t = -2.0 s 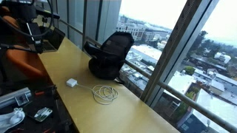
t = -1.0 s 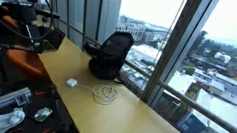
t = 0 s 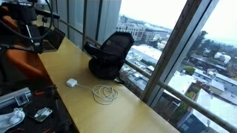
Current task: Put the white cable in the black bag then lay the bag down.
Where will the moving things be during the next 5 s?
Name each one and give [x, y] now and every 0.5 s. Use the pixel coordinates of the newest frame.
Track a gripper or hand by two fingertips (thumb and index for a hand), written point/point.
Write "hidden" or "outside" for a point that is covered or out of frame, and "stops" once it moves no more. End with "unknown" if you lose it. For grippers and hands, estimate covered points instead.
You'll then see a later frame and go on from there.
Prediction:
human hand: outside [22, 38]/[25, 40] [49, 45]/[54, 47] [43, 41]/[47, 43] outside outside outside outside outside outside outside
gripper: [38, 51]/[31, 46] [38, 51]/[31, 46] [38, 51]/[31, 46] [38, 51]/[31, 46] [38, 51]/[31, 46] [38, 50]/[31, 46] [58, 47]/[48, 44] [70, 63]/[59, 60] [79, 75]/[69, 71] [81, 82]/[74, 78] [73, 81]/[68, 76]

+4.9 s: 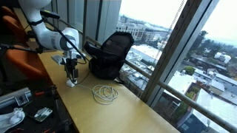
white cable with power adapter: [95, 91] [95, 91] [94, 91] [94, 91] [94, 91] [94, 91] [95, 91] [95, 91] [96, 90] [100, 83] [101, 72]
gripper: [74, 82]/[69, 77] [77, 80]/[73, 75] [75, 83]/[71, 76] [74, 81]/[70, 75] [75, 80]/[71, 75] [72, 86]/[68, 80] [72, 86]/[68, 81] [73, 86]/[70, 81] [76, 83]/[72, 78] [85, 64]/[80, 61] [92, 31]/[86, 31]

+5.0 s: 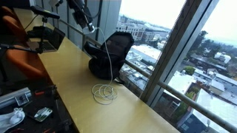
white cable with power adapter: [101, 72] [101, 69] [104, 75] [105, 82] [106, 86] [106, 86] [106, 86] [106, 86] [106, 86] [107, 86] [109, 87]
gripper: [92, 31]/[86, 31] [100, 21]/[93, 21] [108, 36]/[101, 34] [114, 38]/[107, 36] [114, 34]/[106, 32] [111, 45]/[102, 43] [94, 78]/[86, 73] [91, 85]/[83, 80] [98, 89]/[89, 85] [105, 92]/[96, 88] [104, 92]/[99, 89]

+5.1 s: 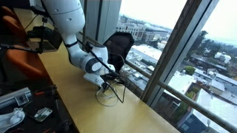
white cable with power adapter: [109, 87] [109, 87] [109, 82] [109, 66] [106, 44] [102, 31] [103, 33] [104, 37] [107, 49] stops
gripper: [104, 92]/[100, 90] [101, 90]/[100, 89] [104, 73]/[104, 73] [110, 43]/[109, 43] [103, 7]/[102, 8] outside [96, 3]/[95, 3] [100, 12]/[100, 12] [104, 20]/[100, 20] [102, 26]/[92, 26] [107, 33]/[93, 34]

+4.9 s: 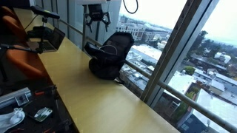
black backpack: [109, 57] [109, 57] [109, 57] [109, 57] [109, 57] [109, 57] [110, 56] [110, 55] [110, 55] [110, 54] [109, 51]
gripper: [107, 32]/[93, 32] [107, 37]/[93, 39] [98, 40]/[87, 42] [97, 45]/[85, 47] [96, 49]/[86, 51] [97, 52]/[92, 53] [101, 48]/[100, 48] [110, 36]/[109, 36] [113, 38]/[112, 39] [114, 33]/[113, 33] [115, 24]/[114, 24]

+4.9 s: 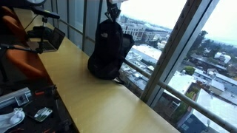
black backpack: [109, 51] [106, 47] [98, 44] [95, 48] [93, 47] [85, 45] [74, 48] [71, 49] [75, 52] [85, 55] [96, 52]
gripper: [115, 25]/[114, 25] [112, 19]/[111, 19] [102, 15]/[101, 15] [100, 16]/[98, 17] [90, 16]/[89, 16] [77, 15]/[76, 15] [62, 11]/[62, 11] [59, 11]/[58, 11] [75, 15]/[74, 15] [91, 19]/[91, 19] [95, 14]/[95, 14]

